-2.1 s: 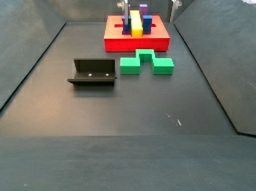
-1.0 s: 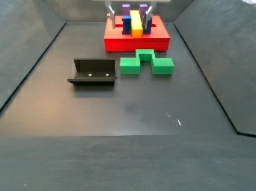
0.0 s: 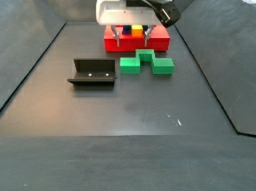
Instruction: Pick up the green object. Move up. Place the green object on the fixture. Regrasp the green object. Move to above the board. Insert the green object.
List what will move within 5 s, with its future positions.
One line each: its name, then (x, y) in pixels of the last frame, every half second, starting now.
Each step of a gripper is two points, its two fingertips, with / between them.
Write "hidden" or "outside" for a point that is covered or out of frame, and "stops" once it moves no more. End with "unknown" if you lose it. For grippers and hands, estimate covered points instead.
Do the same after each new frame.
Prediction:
green arch-shaped block: (147, 63) (147, 63) (147, 63) (147, 63) (147, 63) (147, 63) (147, 63) (147, 63) (150, 63) (150, 60) (151, 51)
gripper: (119, 45)/(143, 45) (125, 49)/(150, 48) (130, 51)/(154, 50) (131, 54)/(155, 52) (131, 54)/(155, 52) (132, 54)/(155, 53) (136, 54)/(151, 53) (138, 54)/(149, 54) (140, 55)/(151, 54) (140, 54)/(151, 53) (141, 41)/(153, 40)

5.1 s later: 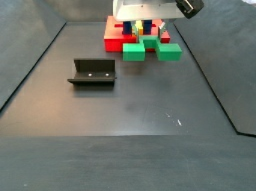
green arch-shaped block: (152, 49) (138, 42) (120, 24) (113, 21) (110, 28) (113, 34) (104, 40) (98, 47) (90, 55) (84, 57) (86, 61)
gripper: (141, 40)/(153, 40) (131, 30)/(143, 31) (115, 12)/(130, 13) (106, 8)/(121, 8) (104, 13)/(119, 12) (102, 18)/(117, 16) (96, 22)/(111, 22) (90, 29)/(105, 29) (83, 35)/(98, 35) (79, 39)/(93, 40) (80, 43)/(94, 44)

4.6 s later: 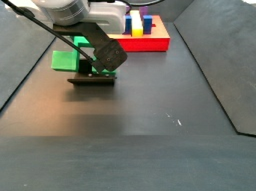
green arch-shaped block: (84, 57) (86, 62) (88, 66) stops
gripper: (79, 39)/(92, 40) (81, 45)/(94, 45) (83, 48)/(96, 49) (75, 46)/(104, 48) (71, 40)/(102, 40) (67, 30)/(99, 30) (63, 26)/(95, 29) (58, 25)/(90, 28) (53, 24)/(84, 26) (61, 32)/(92, 33) (72, 41)/(102, 41)

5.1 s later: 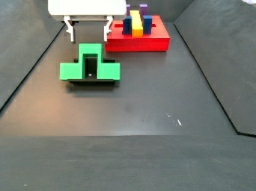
green arch-shaped block: (90, 65) (90, 65) (90, 65) (91, 65) (92, 64) (92, 63) (91, 61) (90, 59) hidden hidden hidden
gripper: (74, 42)/(104, 42) (75, 46)/(105, 46) (77, 51)/(106, 51) (78, 55)/(107, 55) (86, 55)/(99, 54) (84, 53)/(97, 53) (85, 53)/(98, 53) (79, 24)/(94, 25) outside outside outside

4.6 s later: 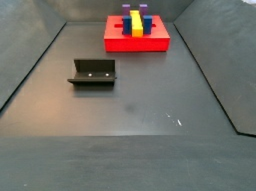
green arch-shaped block: hidden hidden hidden hidden (133, 1) (134, 5) (136, 7) (136, 8) (135, 7) (135, 7) (138, 7)

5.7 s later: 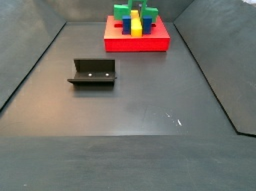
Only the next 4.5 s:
green arch-shaped block: (136, 10) (136, 10) (136, 11) (136, 13) (136, 15) (135, 15) stops
gripper: outside outside outside outside/(140, 1) (131, 3)/(141, 3) (129, 3)/(139, 4) (129, 5)/(139, 6) stops

